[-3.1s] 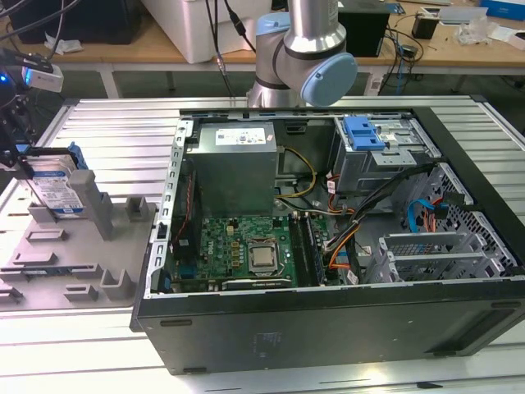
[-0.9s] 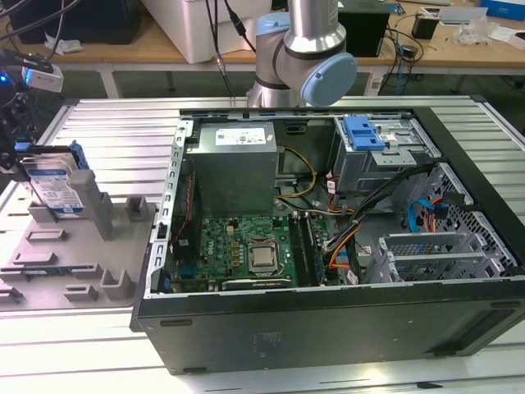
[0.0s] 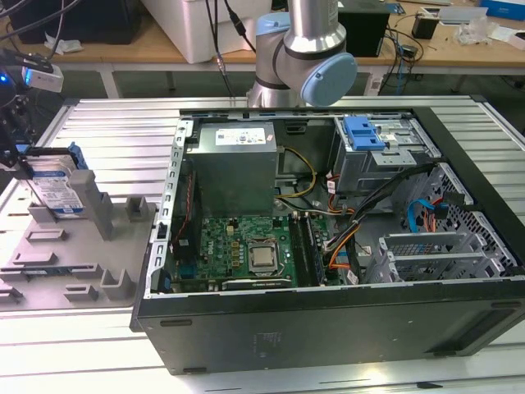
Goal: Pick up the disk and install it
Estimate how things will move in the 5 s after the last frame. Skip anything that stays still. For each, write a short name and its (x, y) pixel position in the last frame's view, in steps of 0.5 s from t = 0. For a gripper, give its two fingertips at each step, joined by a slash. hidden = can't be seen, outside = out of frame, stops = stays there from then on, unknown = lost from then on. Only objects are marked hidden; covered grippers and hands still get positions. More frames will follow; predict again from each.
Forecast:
hard disk in blue caddy: (58, 184) (58, 184) (58, 183) (57, 181) (55, 178) (54, 176) (52, 173) (50, 170) (48, 167) (46, 163) (43, 160)
gripper: (32, 171)/(25, 182) (32, 171)/(25, 183) (32, 170)/(25, 182) (31, 169)/(24, 181) (29, 166)/(22, 178) (27, 163)/(20, 175) (25, 160)/(18, 172) (22, 156)/(15, 168) (20, 152)/(12, 164) (18, 149)/(10, 161) (15, 146)/(7, 157)

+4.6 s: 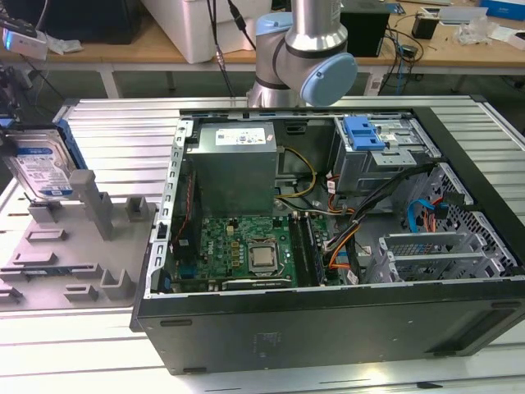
hard disk in blue caddy: (45, 163) (43, 160) (41, 157) (39, 154) (37, 149) (34, 145) (32, 141) (30, 137) (27, 132) (25, 127) (22, 122)
gripper: (17, 148)/(9, 160) (15, 145)/(6, 157) (12, 141)/(4, 153) (10, 138)/(1, 150) (7, 134)/outside (4, 130)/outside (0, 124)/outside outside outside outside outside

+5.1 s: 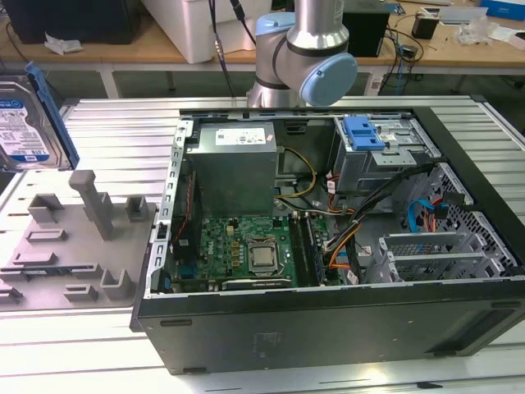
hard disk in blue caddy: (21, 121) (19, 117) (16, 112) (13, 106) (10, 100) (7, 95) (6, 93) (7, 90) (10, 86) (13, 83) (18, 81)

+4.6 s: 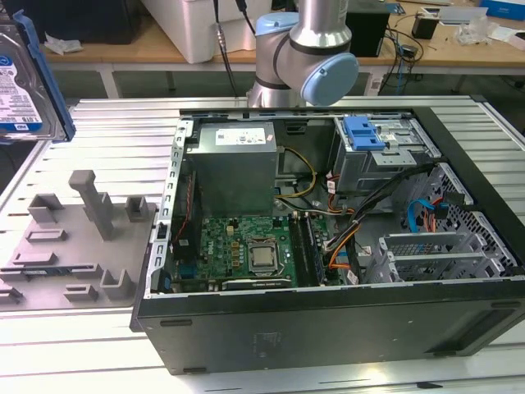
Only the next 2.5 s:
hard disk in blue caddy: (13, 82) (19, 81) (25, 80) (32, 80) (37, 81) (43, 83)

